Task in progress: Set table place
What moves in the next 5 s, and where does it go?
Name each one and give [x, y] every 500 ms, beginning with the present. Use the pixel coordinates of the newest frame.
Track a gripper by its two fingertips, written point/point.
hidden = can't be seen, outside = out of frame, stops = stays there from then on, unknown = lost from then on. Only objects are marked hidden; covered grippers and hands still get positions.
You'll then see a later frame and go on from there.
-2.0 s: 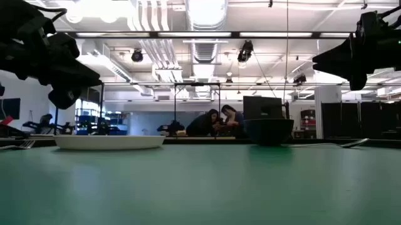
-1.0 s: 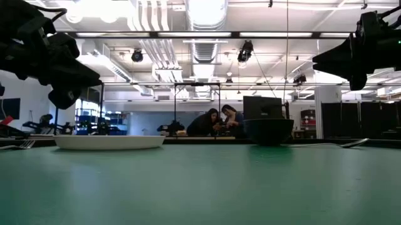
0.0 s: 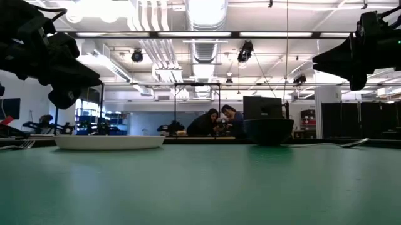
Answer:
white plate: [110, 142] [110, 142] [110, 142] [110, 142] [110, 142] [110, 142] [110, 142] [110, 142] [123, 143] [149, 146] [152, 146]
robot's left gripper: [97, 88]/[96, 85] [97, 88]/[96, 85] [97, 88]/[96, 85] [106, 33]/[105, 28] outside [120, 36]/[121, 32] [128, 97]/[128, 97] [133, 139]/[133, 139] [150, 145]/[150, 145] [197, 131]/[197, 131] [174, 111]/[174, 111]
robot's right gripper: [313, 62]/[313, 67] [313, 62]/[313, 67] [309, 2]/[307, 11] outside outside outside outside/[283, 5] [275, 6]/[280, 11] [274, 10]/[279, 15] [276, 12]/[281, 17] [273, 29]/[279, 33]

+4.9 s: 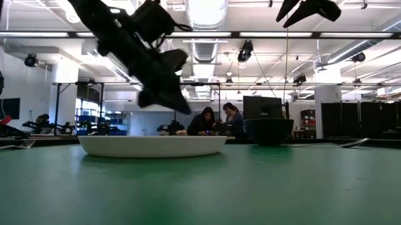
white plate: [152, 146] [152, 146] [161, 148] [169, 149] [193, 154] [216, 159] [235, 163] stops
robot's left gripper: [190, 113]/[190, 113] [144, 124]/[144, 124] [142, 148]/[142, 148] [153, 148]/[153, 148] [159, 147]/[159, 147] [154, 156]/[154, 156] [142, 156]/[142, 156] [173, 85]/[173, 85] [171, 33]/[172, 28] [165, 19]/[166, 13] [165, 19]/[167, 12]
robot's right gripper: [276, 24]/[281, 29] [260, 53]/[267, 56] [256, 59]/[263, 62] [264, 62]/[271, 64] [274, 66]/[280, 67] [282, 66]/[289, 69] [296, 69]/[303, 73] [281, 90]/[285, 92] [269, 110]/[275, 110] [258, 123]/[263, 121] [259, 122]/[264, 121]

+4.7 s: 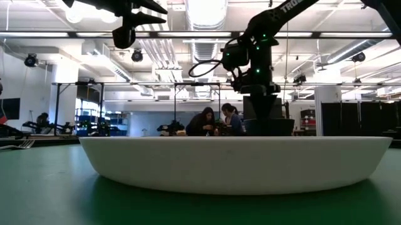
dark bowl: [269, 132] [269, 132] [269, 132] [269, 132] [269, 132] [270, 131] [269, 127] [250, 99] [260, 80] [252, 76] [238, 84]
robot's left gripper: [165, 19]/[166, 13] [166, 18]/[167, 12] [166, 18]/[167, 12] [166, 18]/[167, 11] [166, 21]/[168, 15] [169, 26]/[171, 20] [166, 30]/[168, 24] [154, 22]/[154, 21] [105, 15]/[105, 15] [46, 24]/[46, 24] outside
robot's right gripper: [259, 123]/[264, 121] [259, 122]/[264, 121] [261, 123]/[265, 121] [262, 124]/[267, 123] [269, 133]/[273, 132] [273, 135]/[274, 134] [264, 127]/[264, 127] [255, 99]/[255, 99] [282, 78]/[282, 78] [281, 74]/[281, 74] [282, 89]/[282, 89]

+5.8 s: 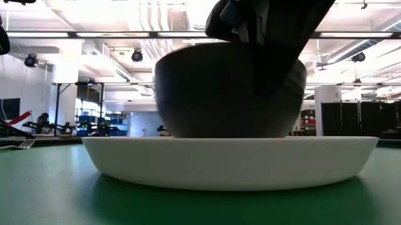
dark bowl: [230, 99] [223, 106] stops
robot's left gripper: outside outside [5, 46]/[5, 46] [14, 40]/[14, 40] [0, 12]/[0, 12] outside outside outside outside outside outside
robot's right gripper: [271, 92]/[267, 93] [279, 78]/[264, 84] [246, 16]/[243, 26] outside outside outside outside outside outside/[271, 2] [264, 21]/[266, 25] outside

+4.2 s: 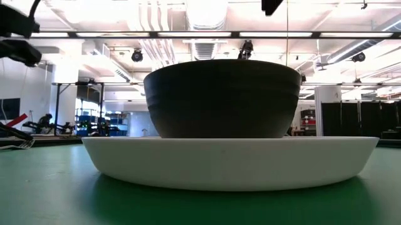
robot's left gripper: outside outside [45, 8]/[45, 8] outside outside outside outside outside outside outside outside
robot's right gripper: [267, 12]/[269, 15] [261, 26]/[263, 30] [195, 5]/[199, 11] [148, 48]/[152, 54] [83, 74]/[87, 82] [66, 70]/[68, 77] [100, 71]/[104, 76] [87, 56]/[91, 62] [76, 21]/[78, 29] [81, 46]/[85, 54] [87, 81]/[91, 88]

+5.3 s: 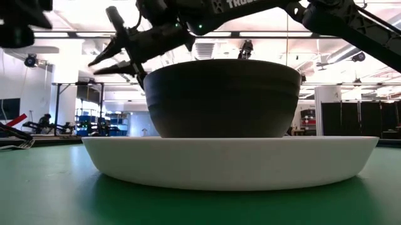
robot's left gripper: [50, 30]/[50, 30] outside outside outside [24, 134]/[24, 134] [21, 137]/[24, 138] outside/[3, 154] outside/[5, 152] outside/[5, 148] outside outside
robot's right gripper: [88, 63]/[92, 69] [107, 47]/[110, 52] [131, 30]/[134, 35] [159, 1]/[161, 6] [177, 12]/[180, 17] [179, 14]/[181, 19] [185, 23]/[188, 27] [194, 29]/[196, 33] [194, 32]/[196, 36] [198, 48]/[199, 50] [193, 47]/[195, 49]

